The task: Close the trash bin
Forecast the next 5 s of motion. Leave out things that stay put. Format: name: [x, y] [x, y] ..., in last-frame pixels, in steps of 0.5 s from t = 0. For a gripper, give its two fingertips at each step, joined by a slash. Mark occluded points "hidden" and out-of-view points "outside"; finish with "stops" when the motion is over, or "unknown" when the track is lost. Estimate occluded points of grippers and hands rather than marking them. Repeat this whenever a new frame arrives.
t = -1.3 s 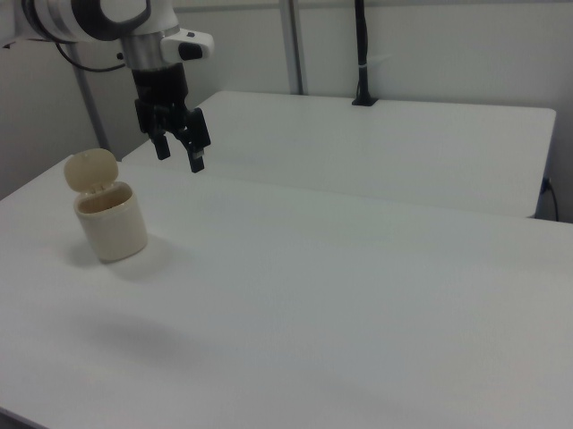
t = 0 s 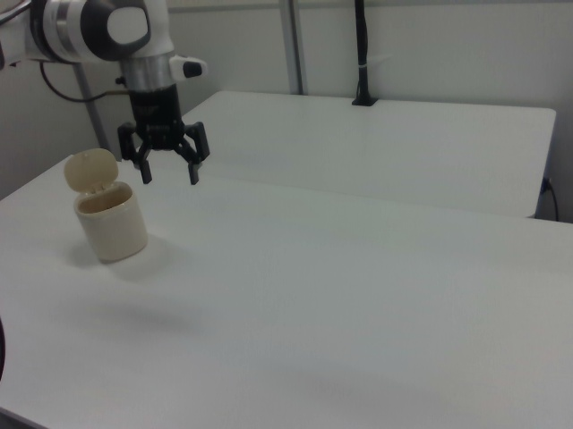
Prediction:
cream trash bin lid: [91, 170] [91, 170] [91, 170] [91, 170] [92, 172] [96, 179] [103, 195] stops
gripper: [193, 184]/[150, 184] [128, 181]/[123, 182] [96, 143]/[96, 143] [81, 140]/[81, 140] [88, 150]/[87, 150] [87, 170]/[87, 170] [97, 202]/[96, 203] [97, 205]/[97, 205] [97, 204]/[97, 205] [115, 182]/[102, 185] [165, 169]/[125, 167]

